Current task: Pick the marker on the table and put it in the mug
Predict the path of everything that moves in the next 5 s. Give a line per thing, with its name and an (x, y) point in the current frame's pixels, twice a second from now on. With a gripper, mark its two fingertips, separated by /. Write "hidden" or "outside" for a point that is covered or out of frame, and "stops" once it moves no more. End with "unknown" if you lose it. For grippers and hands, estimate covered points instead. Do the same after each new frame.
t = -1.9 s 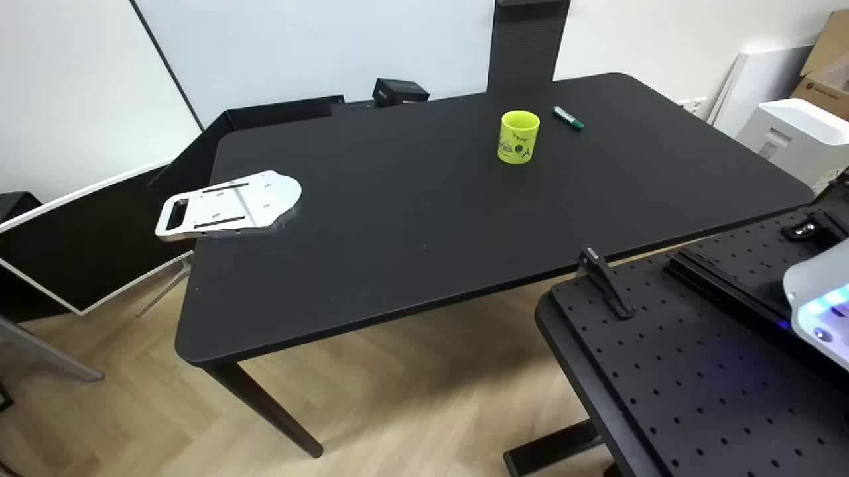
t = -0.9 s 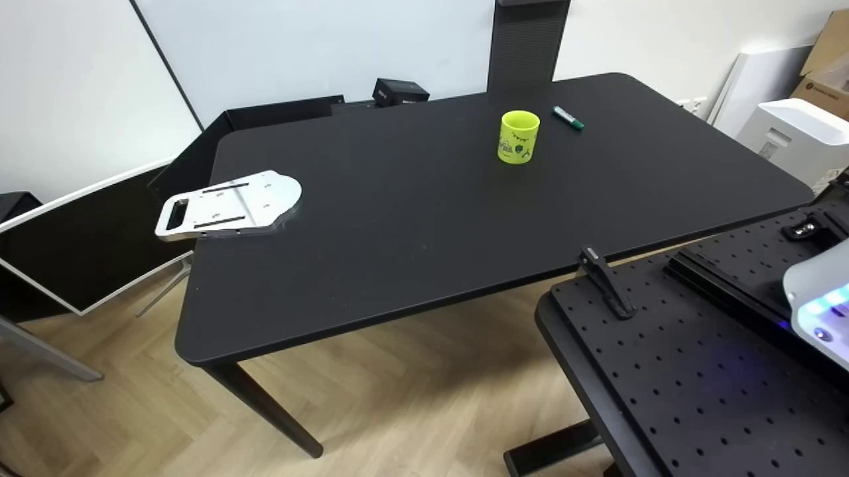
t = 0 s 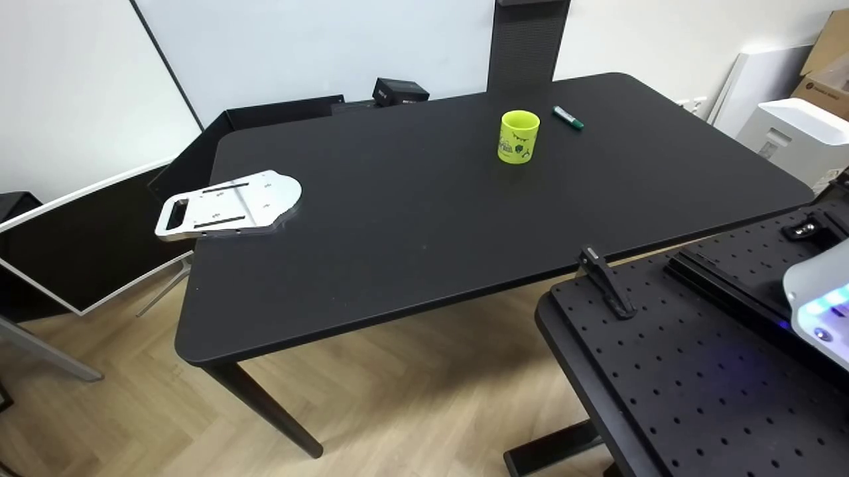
gripper: outside outside outside outside outside outside outside (610, 4)/(579, 9) (594, 23)/(565, 28) (589, 48)/(560, 53) (589, 50)/(561, 55)

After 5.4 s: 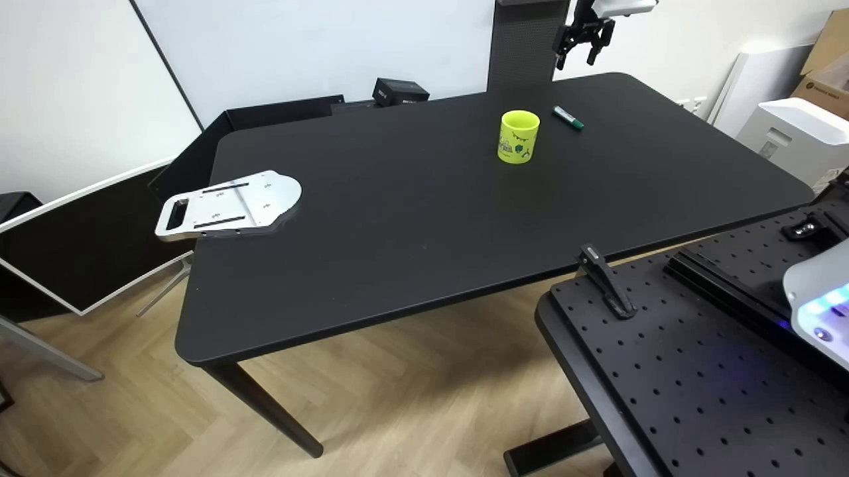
green marker: (568, 118) (568, 118) (568, 118) (571, 117) (574, 115) (573, 117) (571, 117) (570, 111) (558, 93) (540, 80) (530, 85)
gripper: (589, 65)/(561, 70) (587, 92)/(560, 97) (582, 107)/(559, 111) (575, 109)/(566, 111) (583, 103)/(578, 104) (587, 108)/(567, 111) (576, 117)/(564, 119) (575, 116)/(569, 117) (558, 93)/(551, 94) (539, 78)/(533, 79) (527, 87)/(521, 88)

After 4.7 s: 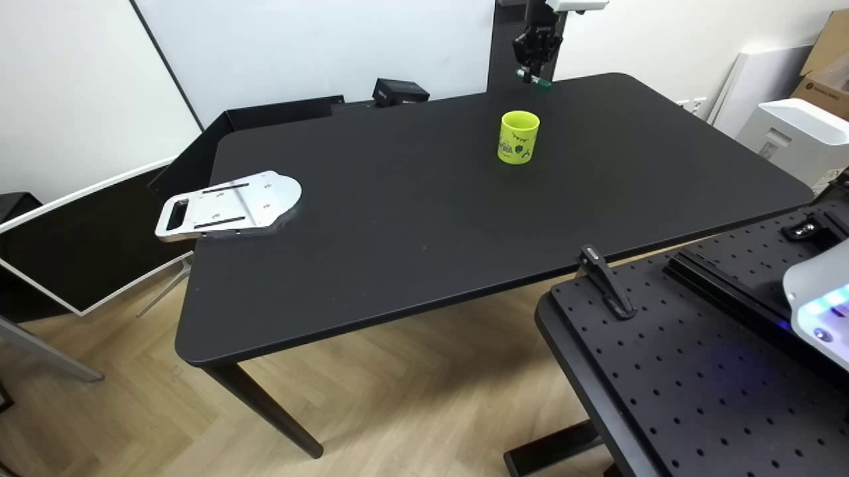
green marker: (535, 78) (526, 91) (544, 91) (548, 93) (549, 95) (541, 99) (533, 109) (529, 113) (520, 126) (512, 125) (511, 125)
gripper: (533, 81)/(527, 82) (524, 93)/(518, 94) (540, 97)/(534, 98) (555, 96)/(548, 96) (550, 102)/(542, 101) (541, 107)/(533, 105) (535, 115)/(527, 113) (535, 120)/(521, 117) (539, 104)/(508, 98) (534, 97)/(500, 90) (516, 79)/(486, 74)

